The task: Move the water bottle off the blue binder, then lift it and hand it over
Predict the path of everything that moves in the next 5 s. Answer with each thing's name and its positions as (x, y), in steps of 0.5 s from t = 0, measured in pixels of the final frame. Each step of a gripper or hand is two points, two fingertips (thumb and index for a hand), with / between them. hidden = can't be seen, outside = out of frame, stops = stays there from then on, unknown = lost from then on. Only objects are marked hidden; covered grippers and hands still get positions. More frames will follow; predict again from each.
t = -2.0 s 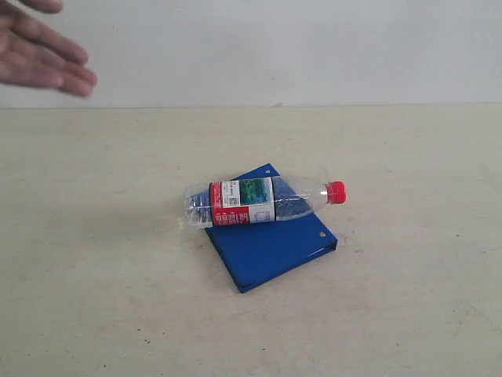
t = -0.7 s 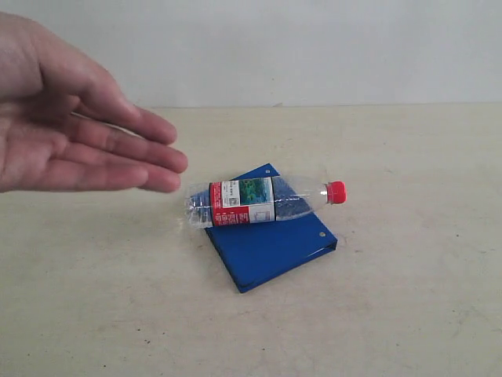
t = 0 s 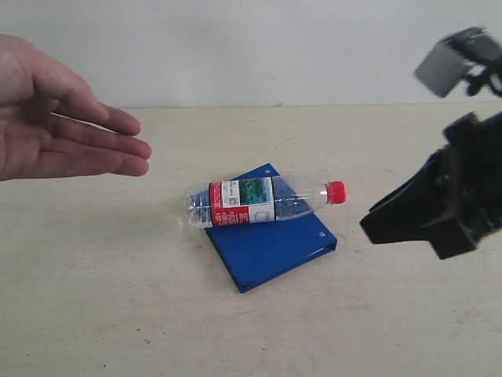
clear water bottle with red cap: (264, 201) (264, 201) (264, 201) (264, 201) (263, 197) (263, 192) (335, 134) (399, 111) (416, 116) (424, 119) (424, 119)
human hand: (106, 116)/(139, 128) (113, 107)/(125, 104) (135, 120)/(138, 120) (162, 142)/(164, 155) (156, 145)/(159, 161) (152, 136)/(158, 154) (135, 134)/(143, 145) (129, 128)/(139, 130) (147, 113)/(158, 121) (153, 84)/(167, 98) (125, 51)/(144, 62)
robot's right gripper: (366, 229)/(374, 219) (304, 190)/(341, 192) (369, 206)/(363, 161) (339, 209)/(333, 167) (330, 211)/(326, 177) (328, 205)/(327, 183) (395, 140)/(409, 123) (397, 76)/(417, 62) (399, 52)/(422, 40) (398, 45)/(427, 30) (370, 17)/(403, 6)

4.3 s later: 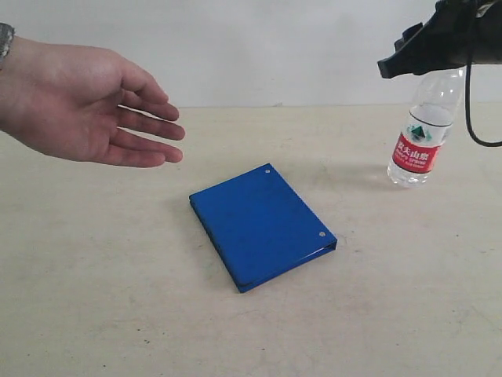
blue binder: (262, 227) (262, 227) (262, 227) (262, 227) (262, 227) (262, 227) (262, 227) (260, 226) (256, 225) (254, 221) (234, 209)
human hand: (166, 99)/(177, 115) (138, 66)/(155, 79) (110, 33)/(132, 43) (82, 0)/(109, 8) outside outside outside outside outside outside outside
robot's left gripper: outside outside outside outside outside (153, 229)/(156, 228) (184, 208)/(213, 200) (198, 230)/(235, 209) (236, 202)/(265, 179) (236, 216)/(241, 213) (219, 185)/(220, 184)
robot's right gripper: (397, 49)/(426, 34) outside (263, 151)/(281, 121) (240, 156)/(273, 147) (237, 218)/(266, 207) (311, 179)/(335, 181) (302, 212)/(330, 208) (303, 218)/(334, 213) (284, 228)/(310, 228) (284, 237)/(306, 231) (273, 245)/(290, 240)

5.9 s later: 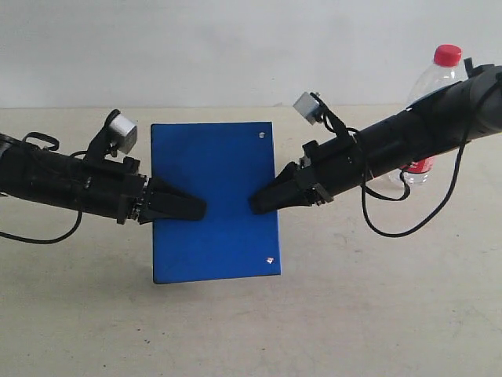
blue binder: (215, 202) (212, 201) (215, 203) (215, 207) (219, 214) (225, 218) (220, 220) (222, 210) (211, 191) (177, 140) (157, 48)
human hand: outside outside outside outside outside outside outside (189, 0)/(209, 8) (194, 3)/(219, 1) (191, 7)/(220, 0) outside
robot's left gripper: (207, 212)/(207, 212) (200, 215)/(213, 211) (205, 215)/(206, 215) (209, 213)/(209, 213) (213, 218)/(214, 218) (222, 225)/(223, 225) (169, 185)/(188, 179) (116, 134)/(118, 134) outside outside outside
robot's right gripper: (250, 207)/(256, 206) (250, 207)/(255, 205) (251, 210)/(260, 206) (253, 202)/(272, 196) (247, 209)/(264, 207) (234, 198)/(245, 200) (234, 198)/(238, 199) (237, 202)/(241, 201) (242, 173)/(246, 165) (169, 123)/(175, 106) outside

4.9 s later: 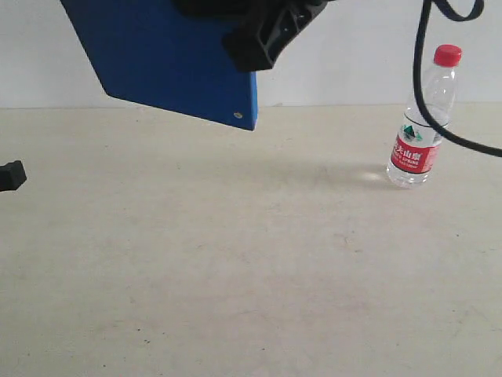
blue binder: (161, 43) (141, 66) (148, 62) (149, 73) (149, 77) (147, 80) (159, 103) (160, 136) (147, 104) (144, 85) (144, 86)
human hand: outside (146, 33)/(133, 24) (150, 20)/(137, 17) (152, 34)/(139, 28) (153, 40)/(139, 33) (152, 42)/(138, 35) (156, 62)/(138, 68) (145, 103)/(127, 116) (132, 75)/(117, 88) (129, 50)/(113, 65) (131, 45)/(114, 62)
robot's right gripper: outside outside outside outside (462, 303)/(462, 303) (459, 310)/(459, 310) outside outside outside outside outside

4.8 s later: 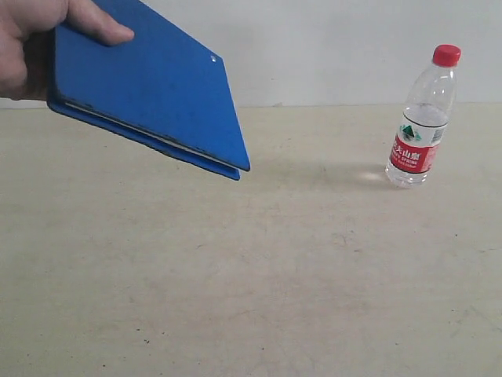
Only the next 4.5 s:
blue binder: (146, 77) (142, 97) (139, 117) (147, 129) (157, 131) (162, 123) (157, 121) (143, 140) (159, 186) (179, 222)
human hand: (132, 35)/(115, 52) (130, 56)/(112, 73) (128, 78)/(110, 93) (136, 93)/(119, 108) (147, 99)/(130, 114) (153, 92)/(135, 106) (149, 89)/(131, 103) (126, 99)/(107, 115) (140, 147)/(120, 165) (161, 187)/(140, 206)

